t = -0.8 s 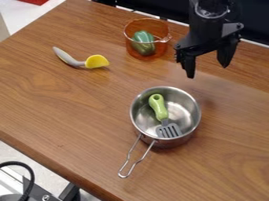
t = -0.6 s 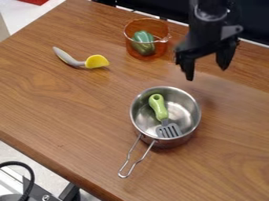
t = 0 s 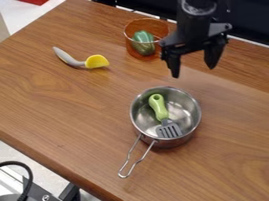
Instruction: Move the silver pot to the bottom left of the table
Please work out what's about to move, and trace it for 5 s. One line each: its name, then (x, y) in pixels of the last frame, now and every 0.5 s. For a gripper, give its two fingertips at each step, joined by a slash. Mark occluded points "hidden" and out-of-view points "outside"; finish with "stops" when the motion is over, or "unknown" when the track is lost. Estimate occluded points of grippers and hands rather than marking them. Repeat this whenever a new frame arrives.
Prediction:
silver pot with wire handle: (164, 119) (164, 119) (164, 119) (164, 119) (164, 119) (164, 119) (162, 118) (149, 113) (113, 91) (77, 87) (65, 85)
green-handled grey spatula: (163, 118) (163, 118) (163, 118) (163, 118) (163, 118) (163, 118) (161, 117) (149, 110) (112, 88) (80, 85) (68, 82)
black robot gripper: (176, 78)/(211, 69) (150, 79)/(189, 71) (129, 96)/(169, 93) (117, 107)/(158, 107) (112, 114)/(152, 117) (113, 121)/(147, 127) (124, 123)/(141, 125) (116, 117)/(124, 118) (82, 96)/(89, 97) (49, 91)/(55, 93) (37, 91)/(44, 93)

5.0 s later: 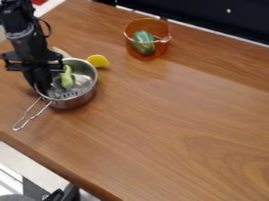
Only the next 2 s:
black robot gripper: (37, 91)/(44, 93) (30, 84)/(53, 84) (27, 72)/(62, 67) (55, 70)/(93, 63) (82, 77)/(121, 70)

